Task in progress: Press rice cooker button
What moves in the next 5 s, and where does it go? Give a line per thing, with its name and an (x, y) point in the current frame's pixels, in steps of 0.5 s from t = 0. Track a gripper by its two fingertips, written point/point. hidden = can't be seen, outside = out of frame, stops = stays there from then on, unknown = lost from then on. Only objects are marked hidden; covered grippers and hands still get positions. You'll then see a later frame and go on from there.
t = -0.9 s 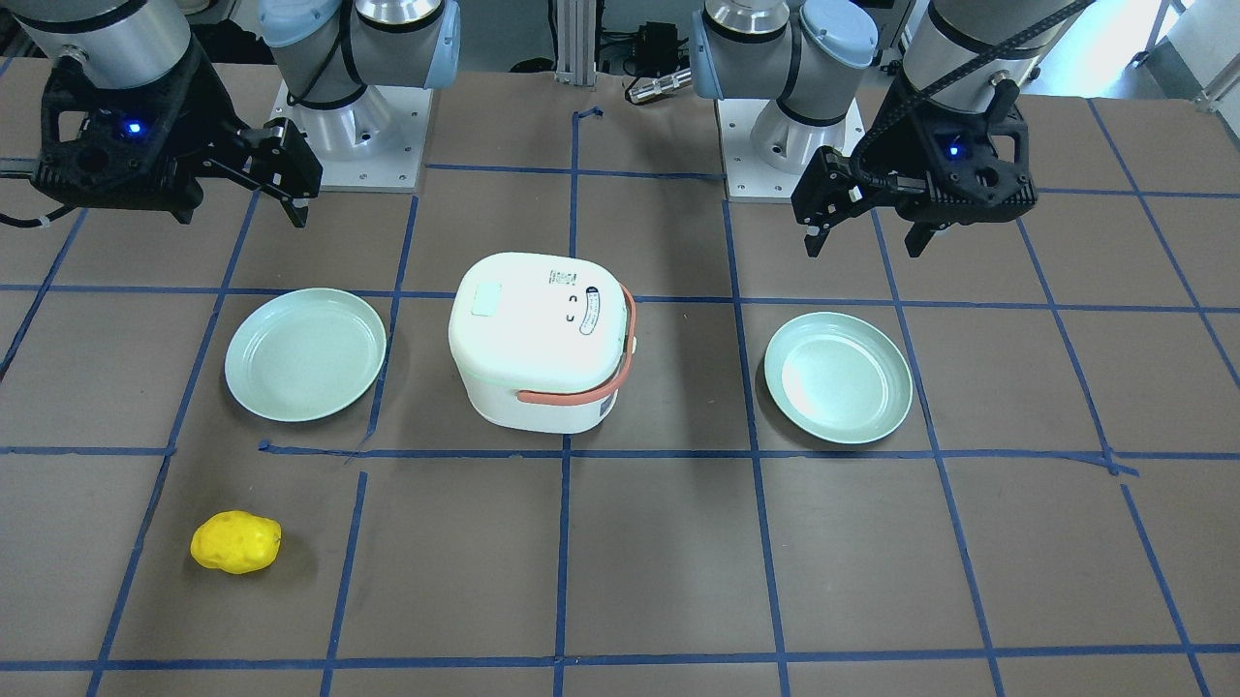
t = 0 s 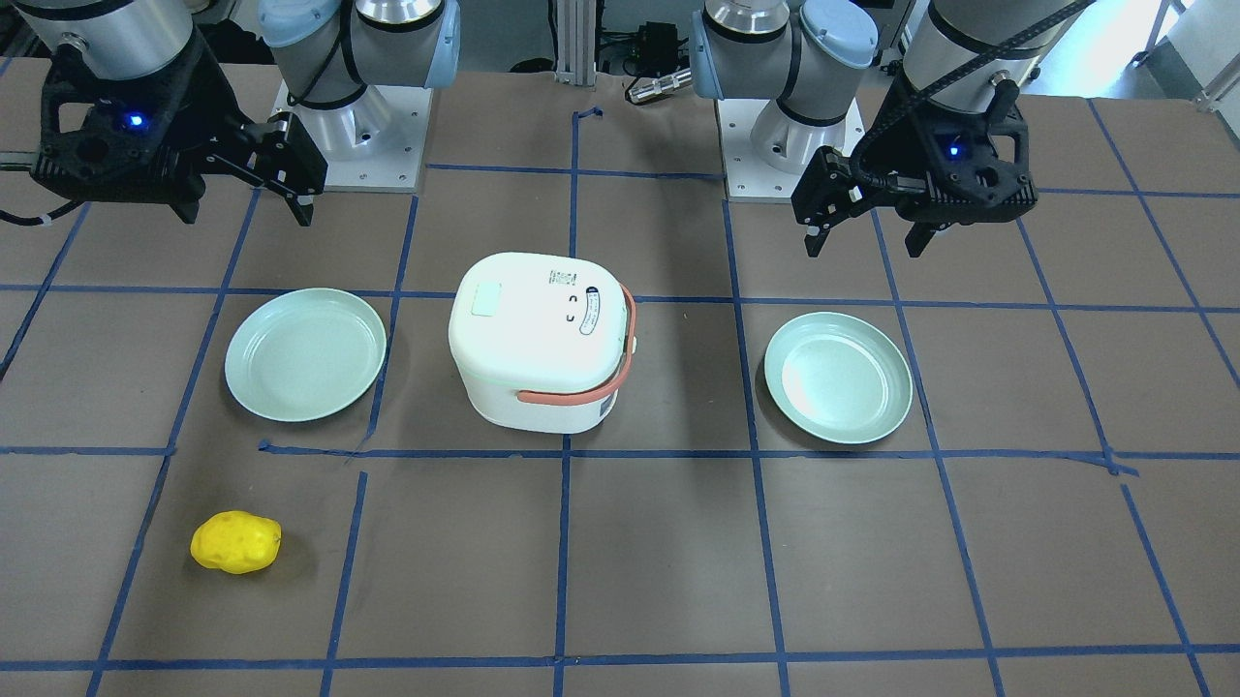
robot's right gripper: (304, 219)/(199, 214) (322, 219)/(220, 218) (328, 221)/(227, 220) (329, 225)/(230, 223) (356, 236)/(289, 231) (390, 260)/(387, 260) (443, 288)/(443, 288) (466, 300)/(466, 300) (474, 298)/(474, 298) stops

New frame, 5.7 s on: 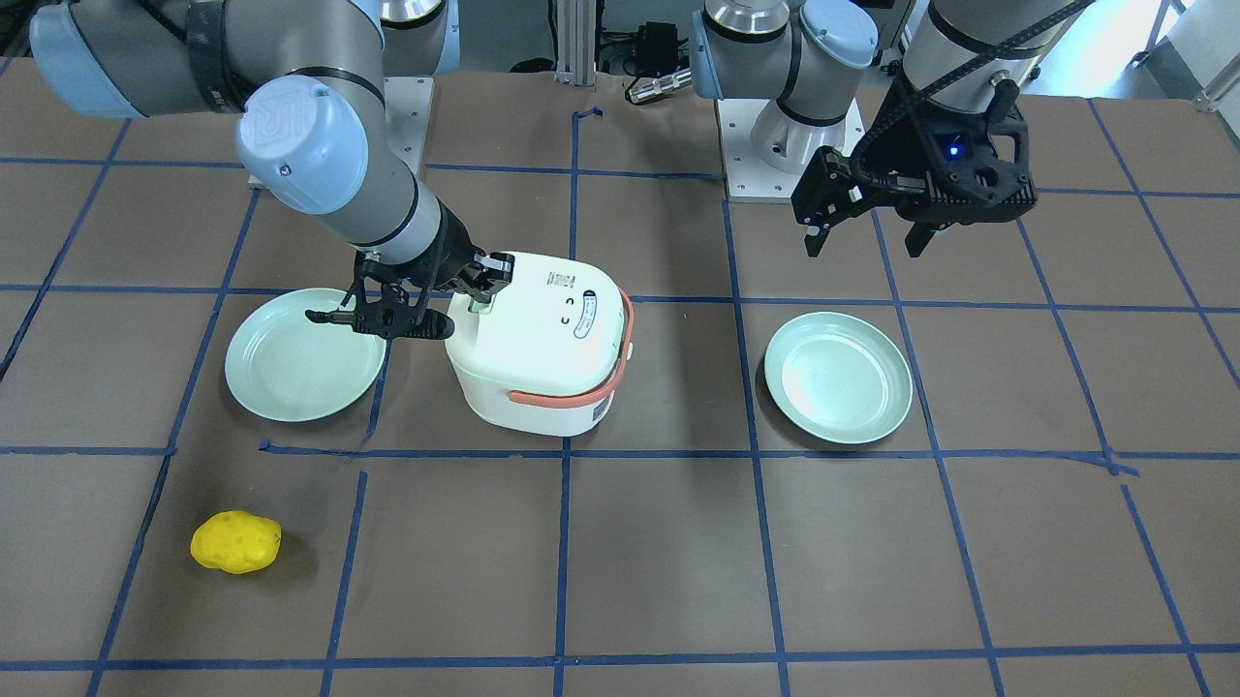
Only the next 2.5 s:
robot's right gripper: (483, 297)/(483, 297) (476, 297)/(456, 294) (411, 284)/(323, 269) (323, 272)/(227, 260) (313, 248)/(213, 236) (314, 247)/(213, 234)

